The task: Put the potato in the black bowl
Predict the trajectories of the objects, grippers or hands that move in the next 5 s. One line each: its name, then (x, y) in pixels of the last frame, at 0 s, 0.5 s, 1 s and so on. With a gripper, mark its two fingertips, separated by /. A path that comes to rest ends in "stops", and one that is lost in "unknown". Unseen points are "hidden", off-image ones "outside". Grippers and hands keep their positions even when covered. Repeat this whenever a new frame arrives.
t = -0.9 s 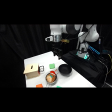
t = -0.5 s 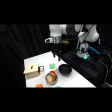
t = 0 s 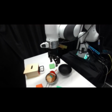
brown plush potato with red hat: (51, 77) (51, 77) (51, 77) (51, 77) (51, 77) (51, 77) (52, 74) (56, 68) (60, 62) (63, 64) (63, 67)
gripper: (51, 62)/(56, 66) (49, 67)/(54, 72) (49, 71)/(54, 76) (50, 74)/(54, 79) (50, 75)/(53, 78) (51, 76)/(51, 77) (50, 72)/(51, 73) (53, 64)/(54, 65) (60, 61)/(61, 61) (63, 62)/(64, 62) (63, 65)/(64, 66)

